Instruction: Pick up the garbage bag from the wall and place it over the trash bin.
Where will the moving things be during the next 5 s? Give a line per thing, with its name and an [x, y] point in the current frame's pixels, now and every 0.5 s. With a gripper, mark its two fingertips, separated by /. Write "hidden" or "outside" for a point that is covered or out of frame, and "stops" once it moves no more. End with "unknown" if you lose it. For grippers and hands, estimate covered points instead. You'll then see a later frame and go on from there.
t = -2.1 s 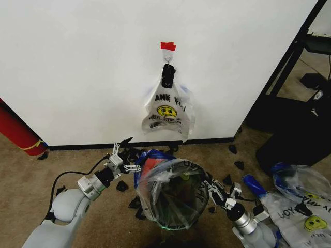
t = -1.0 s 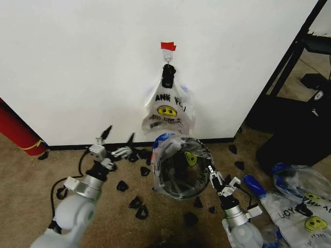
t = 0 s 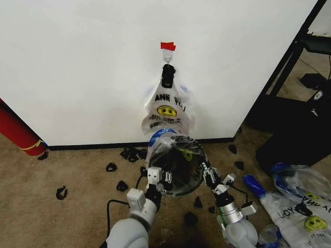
translucent garbage bag with blue handles: [175, 162] [170, 163] [170, 162] [169, 162] [164, 165] [159, 168] [165, 165] [174, 161] [177, 162] [180, 160] [182, 157]
small round trash bin: [177, 165] [172, 166] [171, 165] [170, 165] [165, 169] [161, 172] [167, 168] [176, 163] [178, 164] [181, 162] [183, 159]
robot's left gripper: [171, 163]/[171, 163] [169, 157]/[169, 157] [175, 153]/[175, 153] [170, 151]/[170, 151] [170, 149]/[171, 149] [164, 148]/[164, 148] [170, 156]/[170, 156] [167, 161]/[169, 161] [154, 155]/[169, 159] [141, 166]/[162, 175] [143, 168]/[163, 177]
robot's right gripper: [201, 156]/[200, 157] [196, 156]/[196, 156] [194, 155]/[194, 155] [196, 155]/[196, 155] [189, 161]/[188, 161] [186, 164]/[185, 164] [191, 158]/[191, 158] [201, 151]/[201, 151] [200, 154]/[200, 154] [207, 149]/[207, 149] [210, 148]/[210, 148]

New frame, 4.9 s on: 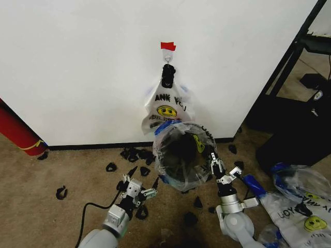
translucent garbage bag with blue handles: [184, 156] [178, 159] [180, 157] [176, 159] [175, 160] [175, 160] [174, 162] [174, 164] [174, 167] stops
small round trash bin: [185, 158] [180, 161] [181, 159] [178, 161] [177, 161] [176, 162] [175, 163] [175, 165] [175, 168] stops
robot's left gripper: [138, 168]/[158, 178] [142, 167]/[162, 176] [143, 174]/[164, 184] [142, 170]/[162, 177] [136, 169]/[154, 176] [143, 171]/[161, 181] [147, 180]/[163, 198] [144, 179]/[160, 195] [143, 179]/[160, 195] [122, 143]/[146, 148] [94, 136]/[122, 136]
robot's right gripper: [211, 147]/[211, 147] [206, 150]/[206, 150] [208, 148]/[208, 148] [204, 151]/[204, 151] [201, 152]/[201, 152] [201, 152]/[201, 152] [198, 156]/[198, 155] [197, 158]/[196, 158] [200, 163]/[194, 158] [238, 140]/[217, 140] [260, 148]/[228, 152]

